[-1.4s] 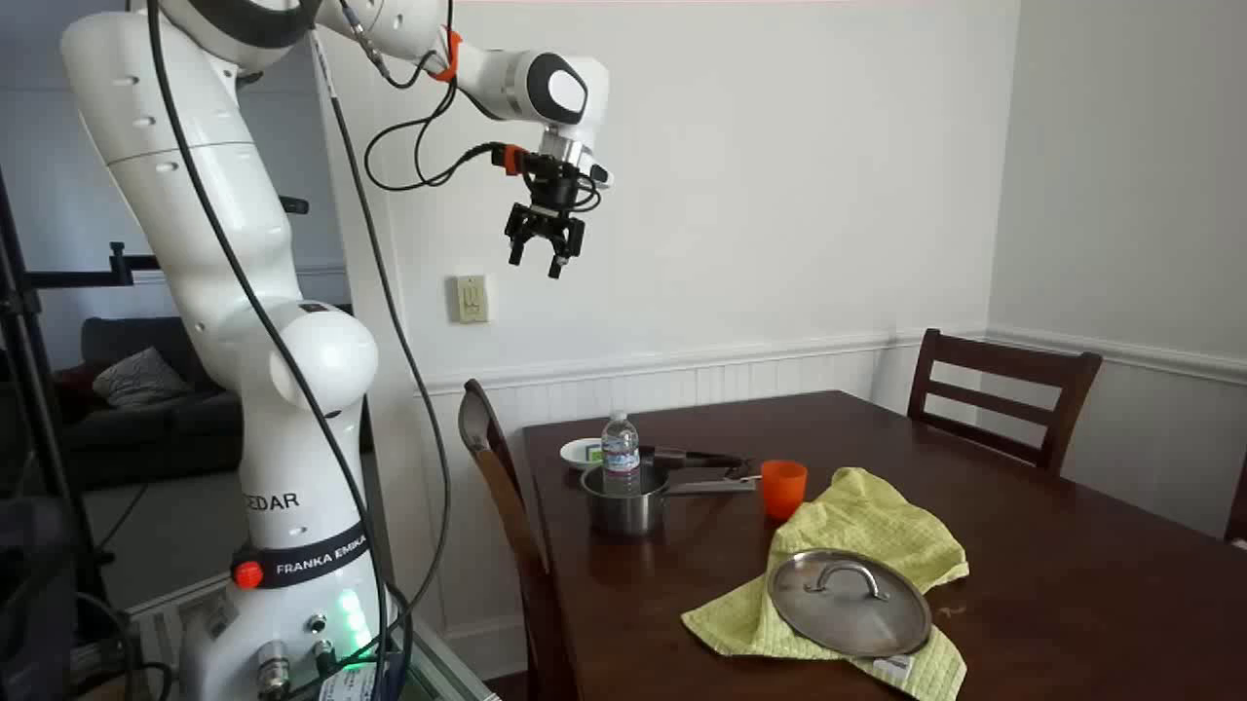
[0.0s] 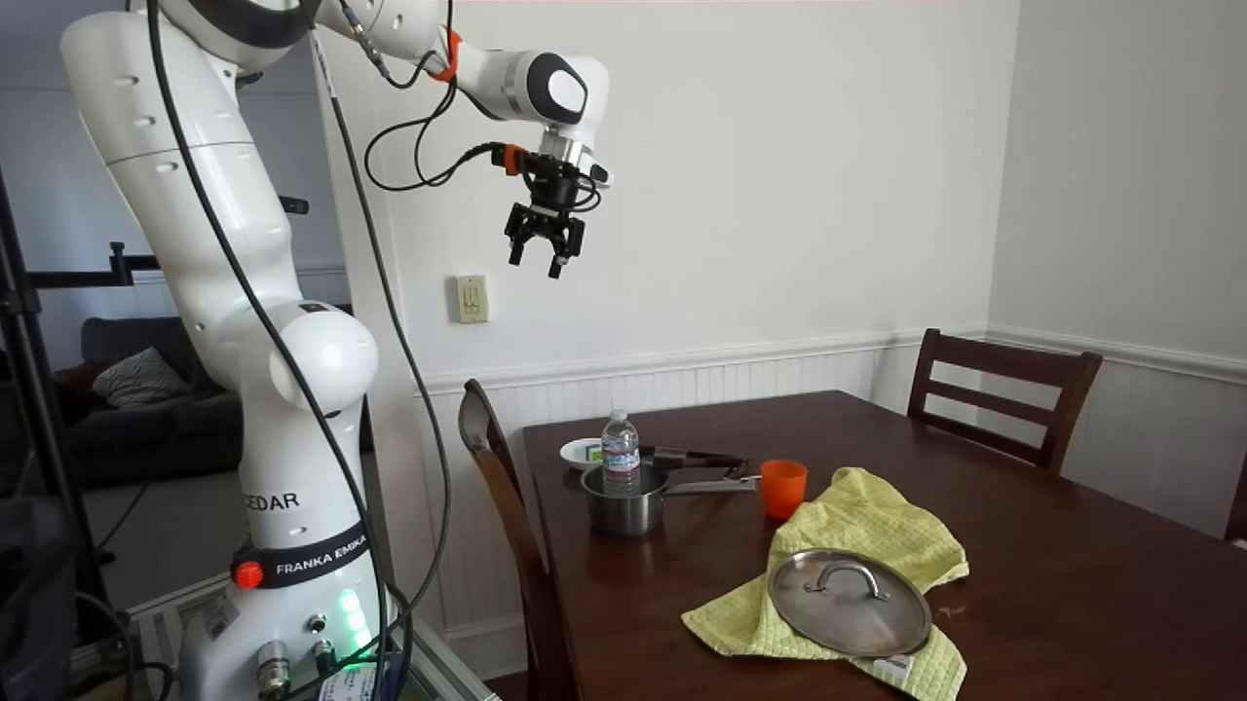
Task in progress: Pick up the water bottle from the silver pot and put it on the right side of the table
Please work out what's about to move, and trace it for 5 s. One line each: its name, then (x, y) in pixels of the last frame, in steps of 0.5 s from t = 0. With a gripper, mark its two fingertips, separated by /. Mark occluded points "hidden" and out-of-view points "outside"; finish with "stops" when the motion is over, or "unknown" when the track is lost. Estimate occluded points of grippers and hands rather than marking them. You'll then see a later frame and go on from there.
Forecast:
clear plastic water bottle: (622, 469) (622, 469) (622, 469) (622, 469) (622, 469) (622, 469) (622, 469) (622, 469) (622, 469) (620, 457) (626, 411)
gripper: (554, 278)/(518, 267) (554, 278)/(518, 267) (556, 278)/(520, 267) (599, 300)/(572, 288) (632, 367)/(618, 352) (631, 384)/(620, 366) (625, 416)/(614, 399) (620, 423)/(612, 415) (624, 422)/(618, 417) (621, 408)/(615, 404) (611, 344)/(608, 341)

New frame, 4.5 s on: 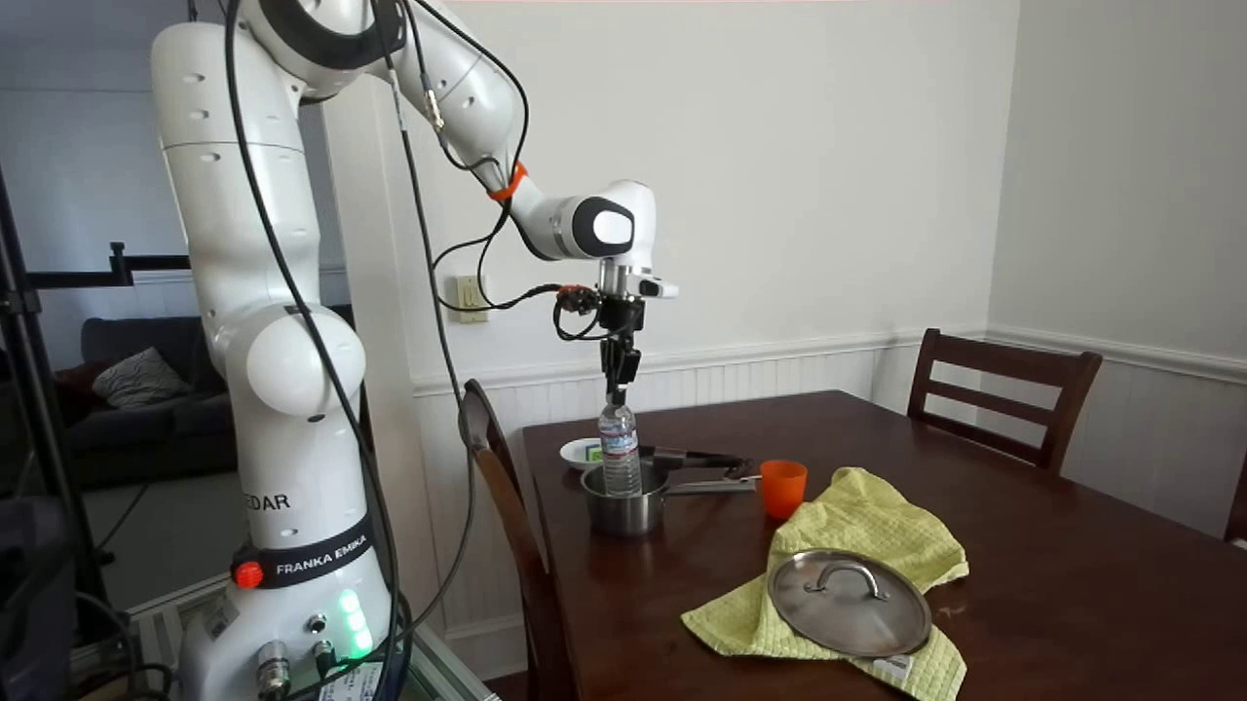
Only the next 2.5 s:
clear plastic water bottle: (620, 456) (627, 407) (639, 411) (654, 440) (718, 503) (832, 645)
gripper: (620, 404)/(615, 401) (612, 341)/(609, 338) (646, 361)/(650, 352) (643, 374)/(647, 366) (704, 418)/(716, 407) (819, 546)/(845, 530)

